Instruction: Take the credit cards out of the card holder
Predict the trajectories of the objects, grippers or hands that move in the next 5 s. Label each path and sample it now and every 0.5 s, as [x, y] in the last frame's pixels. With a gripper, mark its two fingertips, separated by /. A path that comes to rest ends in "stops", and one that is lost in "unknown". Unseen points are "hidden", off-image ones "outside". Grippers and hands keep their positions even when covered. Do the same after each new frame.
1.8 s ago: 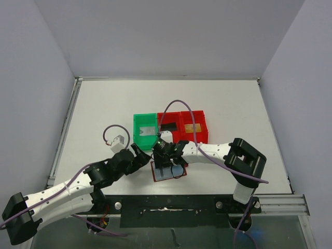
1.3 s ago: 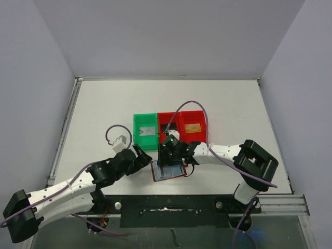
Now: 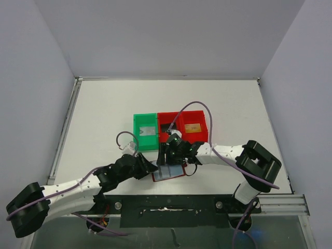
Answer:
robot's left gripper: [154, 170]/[157, 168] [142, 169]/[145, 167] [142, 170]/[145, 168] [142, 170]/[146, 168] [150, 168]/[153, 166] [146, 167]/[150, 165] [144, 168]/[148, 166] [148, 169]/[152, 167] [156, 170]/[161, 168] [160, 171]/[164, 169] [163, 170]/[166, 169]

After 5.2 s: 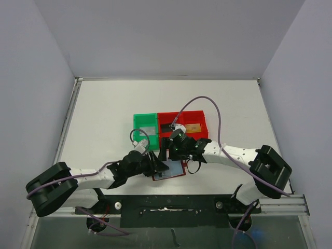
robot's left gripper: [165, 169]/[169, 168] [177, 167]/[182, 165] [167, 160]/[173, 158] [165, 164]/[171, 162] [167, 167]/[172, 165] [166, 168]/[169, 167] [166, 168]/[168, 166] [168, 168]/[169, 167] [168, 167]/[168, 167] [166, 169]/[168, 168] [169, 167]/[169, 167]
robot's right gripper: [159, 158]/[171, 158] [174, 152]/[186, 155] [174, 153]/[180, 155] [174, 164]/[178, 165] stops

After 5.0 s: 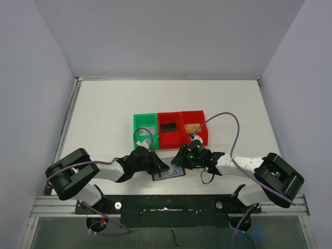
silver credit card: [171, 168] [169, 168] [168, 168] [166, 168] [166, 168] [164, 166] [153, 164] [148, 159] [152, 147] stops
robot's left gripper: [169, 167]/[169, 167] [167, 168]/[167, 168] [166, 169]/[166, 169] [166, 169]/[166, 169] [168, 170]/[169, 169] [166, 167]/[166, 167] [152, 167]/[152, 167] [150, 164]/[150, 164] [151, 148]/[151, 148] stops
robot's right gripper: [172, 163]/[176, 164] [172, 163]/[176, 165] [172, 163]/[176, 165] [170, 162]/[175, 163] [169, 164]/[174, 166] [177, 160]/[183, 161] [168, 159]/[174, 159] [159, 149]/[169, 149] [156, 140]/[168, 140] [155, 141]/[158, 141] [152, 146]/[152, 146]

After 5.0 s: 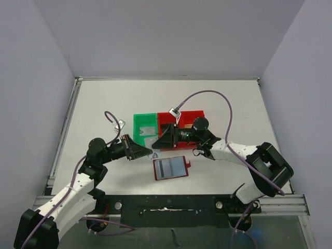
silver credit card: [153, 147] [153, 147] [144, 126] [147, 130] hidden [150, 131] [151, 130] hidden hidden hidden hidden
row of green and red bins: [170, 130] [170, 130] [170, 130] [173, 130] [175, 130] [175, 130] [176, 130] [176, 130] [176, 130] [177, 128] [175, 126]
robot's left gripper: [152, 151]/[152, 151] [149, 151]/[152, 151] [111, 147]/[122, 139] [98, 147]/[110, 139] stops
robot's right gripper: [152, 146]/[152, 145] [153, 147]/[153, 147] [145, 123]/[145, 123] [147, 127]/[147, 127] [149, 129]/[149, 129] [152, 130]/[153, 126] [151, 130]/[153, 127] [147, 133]/[148, 132] [149, 135]/[150, 134] [147, 131]/[153, 130] [145, 131]/[152, 129]

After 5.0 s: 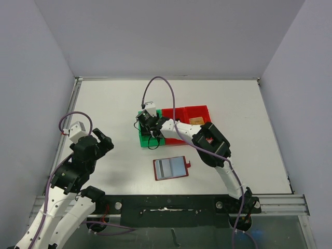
robot's left gripper: [97, 147]/[109, 139] [97, 147]/[110, 139] [97, 147]/[110, 139] [104, 146]/[117, 139] [131, 155]/[139, 151] [150, 164]/[156, 162] [157, 168]/[160, 167] [161, 169]/[162, 168] [160, 169]/[161, 168] [158, 170]/[158, 170] [157, 171]/[157, 171]
robot's right gripper: [145, 130]/[152, 129] [146, 133]/[154, 131] [145, 130]/[153, 127] [157, 133]/[168, 130] [169, 163]/[176, 163] [167, 163]/[170, 164] [168, 167]/[170, 168] [168, 166]/[170, 167] [167, 166]/[168, 167] [172, 169]/[172, 169] [175, 167]/[175, 167]

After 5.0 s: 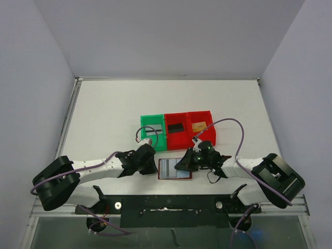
robot's left gripper: [157, 171]/[157, 171] [159, 167]/[161, 167] [163, 171]/[164, 171] [162, 171]/[163, 171] [160, 173]/[161, 173] [159, 172]/[161, 172] [165, 172]/[166, 172] [165, 173]/[165, 173] stops
robot's right gripper: [175, 167]/[175, 167] [171, 171]/[171, 172] [170, 171]/[170, 172] [172, 172]/[172, 172] [175, 168]/[175, 168] [176, 173]/[176, 173] [172, 172]/[173, 172] [173, 172]/[173, 172] [178, 172]/[178, 172] [177, 172]/[178, 173] [181, 171]/[181, 171]

